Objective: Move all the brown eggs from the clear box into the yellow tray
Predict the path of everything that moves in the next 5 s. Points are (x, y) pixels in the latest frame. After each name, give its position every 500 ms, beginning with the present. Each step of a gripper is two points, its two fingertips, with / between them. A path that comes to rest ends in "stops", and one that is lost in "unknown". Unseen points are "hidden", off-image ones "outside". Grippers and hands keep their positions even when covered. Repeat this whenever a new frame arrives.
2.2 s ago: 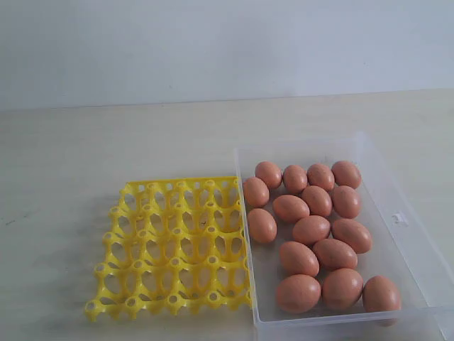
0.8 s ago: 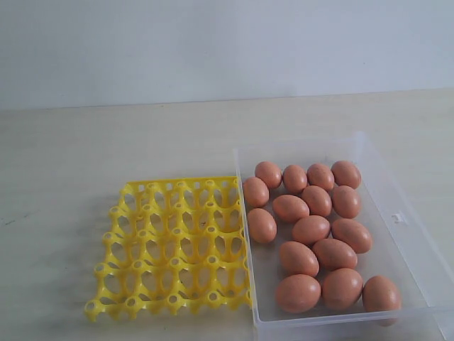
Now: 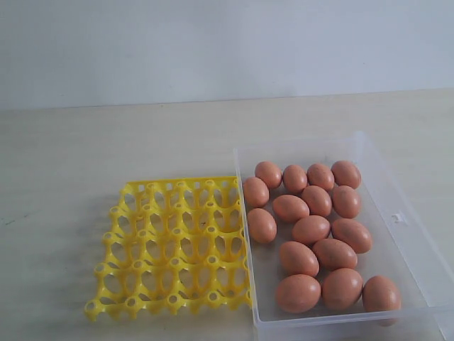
brown egg: (352, 235) (352, 235) (352, 235) (352, 235) (352, 235) (351, 237) (338, 219) (253, 129) (138, 142) (129, 162) (133, 174)
brown egg: (311, 230) (311, 230) (311, 230) (311, 230) (311, 230) (307, 231) (302, 230) (300, 229) (302, 234) stops
brown egg: (299, 259) (299, 259) (299, 259) (299, 259) (299, 259) (296, 262) (291, 267) (289, 268) (281, 271) (275, 275) (277, 274)
brown egg: (298, 293) (298, 293) (298, 293) (298, 293) (298, 293) (300, 296) (304, 302) (301, 303) (297, 309) stops
brown egg: (342, 288) (342, 288) (342, 288) (342, 288) (342, 288) (344, 291) (348, 295) (338, 288) (322, 288) (318, 288) (318, 288)
brown egg: (382, 300) (382, 300) (382, 300) (382, 300) (382, 300) (384, 300) (388, 300) (376, 294) (359, 289) (355, 290) (355, 290)
robot's right gripper: outside (440, 154)/outside (344, 229)/(378, 224) (337, 198)/(364, 184) (336, 223)/(359, 207) (326, 239)/(350, 218) (324, 247)/(344, 229) (224, 96)/(254, 85) (102, 140)/(133, 127) (105, 160)/(133, 147) (118, 171)/(145, 159)

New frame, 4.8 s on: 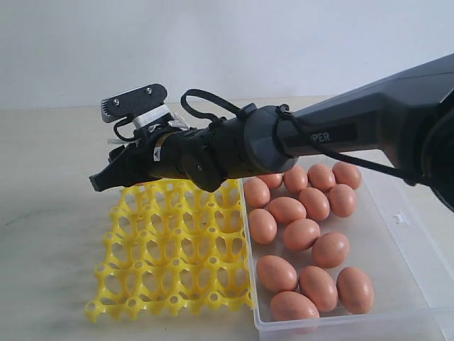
brown egg: (133, 170) (133, 180) (133, 189) (133, 196) stops
robot's right gripper: (115, 164)/(143, 151) (118, 172)/(145, 161) (110, 180)/(138, 169) (104, 177)/(138, 164) (119, 149)/(136, 141) (217, 118)/(226, 112) (300, 160)/(336, 151) (314, 183)/(346, 182) (320, 175)/(351, 176) (317, 200)/(347, 200) (319, 201)/(345, 199)

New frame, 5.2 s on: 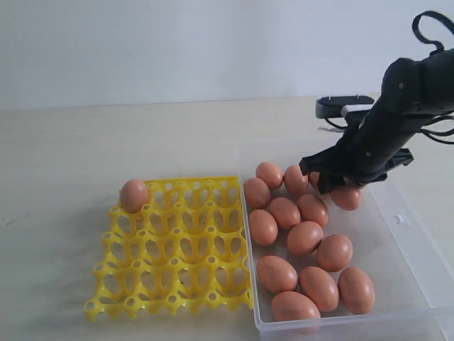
brown egg: (345, 195) (284, 120) hidden hidden hidden hidden hidden (165, 194) stops
brown egg: (284, 213) (284, 213) (284, 213) (284, 213) (284, 213) (284, 213) (284, 213) (284, 213) (284, 213) (282, 215) (283, 226)
brown egg: (263, 227) (263, 227) (263, 227) (263, 227) (263, 227) (263, 227) (263, 227) (263, 227) (263, 228) (265, 233) (267, 246)
brown egg: (304, 238) (304, 238) (304, 238) (304, 238) (304, 238) (304, 238) (304, 238) (304, 238) (304, 238) (307, 241) (318, 249)
brown egg: (334, 253) (334, 253) (334, 253) (334, 253) (334, 253) (334, 253) (334, 253) (334, 253) (334, 253) (339, 256) (356, 267)
brown egg: (355, 290) (355, 290) (355, 290) (355, 290) (355, 290) (355, 290) (355, 290) (355, 290) (355, 290) (358, 293) (372, 304)
robot's right gripper: (320, 190)/(347, 188) (258, 106)/(287, 104) (134, 121)/(166, 110) (135, 164)/(163, 153) (129, 168)/(156, 157) (140, 180)/(167, 169) (140, 179)/(167, 168) (143, 141)/(157, 134) (285, 151)/(318, 140) (282, 200)/(312, 191) (290, 215)/(319, 206)

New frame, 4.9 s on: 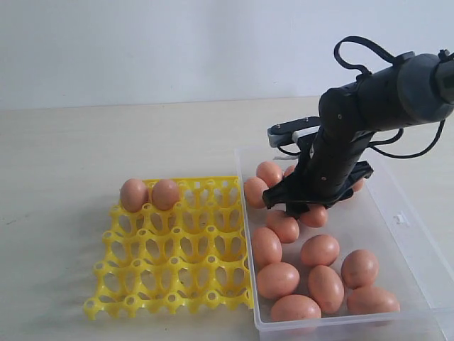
brown egg: (312, 212) (314, 208) hidden hidden hidden hidden hidden hidden (196, 193) stops
brown egg: (320, 251) (312, 244) stops
brown egg: (360, 269) (342, 259) stops
brown egg: (373, 304) (370, 303) (366, 294) (363, 288) stops
robot's right gripper: (290, 215)/(319, 206) (290, 208)/(317, 199) (220, 87)/(251, 84) (168, 138)/(197, 131) (166, 157)/(195, 150) (170, 171)/(197, 164) (171, 177)/(199, 169) (171, 177)/(199, 169) (167, 179)/(202, 169) (211, 154)/(215, 151) (297, 194)/(323, 186)

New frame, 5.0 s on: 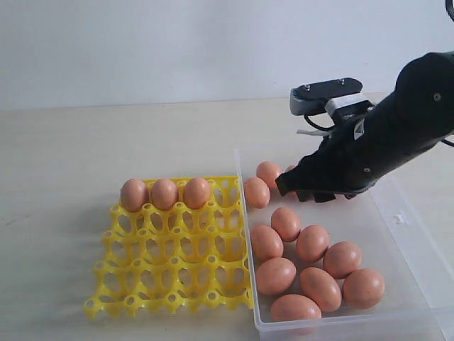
brown egg: (286, 224) (286, 224) (285, 224) (283, 222) (281, 221) (279, 220) (272, 217) stops
brown egg: (312, 244) (312, 246) (313, 246) (319, 240) (324, 234) (323, 229) (315, 228) (311, 229) (309, 248) (308, 244) (309, 238)
brown egg: (342, 259) (344, 262) (345, 263) (344, 262) (343, 260) (339, 256) (335, 252) (336, 251) (353, 256) (349, 266) (340, 269)
brown egg: (363, 288) (366, 291) (367, 293) (366, 291) (364, 289) (362, 286) (362, 286) (364, 288) (372, 299) (373, 305) (368, 302)
robot's right gripper: (297, 194)/(323, 186) (289, 240)/(325, 234) (291, 251)/(324, 245) (287, 236)/(319, 230) (299, 231)/(331, 225) (305, 234)/(347, 225) (294, 217)/(336, 213) (294, 216)/(320, 214) (300, 196)/(316, 194) (276, 232)/(310, 216) (291, 244)/(319, 219)

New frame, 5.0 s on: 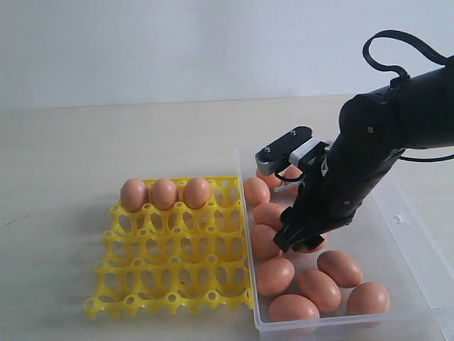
brown egg: (270, 217) (270, 217) (270, 216) (269, 216) (268, 215) (267, 195) (260, 128) (221, 135) (214, 156) (218, 169) (221, 179)
brown egg: (309, 238) (306, 234) (305, 233) (304, 232) (302, 231) (302, 231) (297, 227) (283, 217) (276, 211) stops
brown egg: (340, 269) (336, 258) (333, 255) (331, 252) (328, 249) (328, 249) (323, 246) (314, 238) (298, 227) stops
brown egg: (368, 302) (359, 296) stops
robot's right gripper: (291, 244)/(319, 219) (287, 234)/(314, 209) (277, 221)/(305, 198) (259, 213)/(285, 188) (257, 229)/(282, 204) (258, 218)/(279, 198) (244, 132)/(275, 123) (206, 140)/(236, 136) (201, 159)/(229, 152) (207, 183)/(235, 175) (205, 182)/(236, 174)

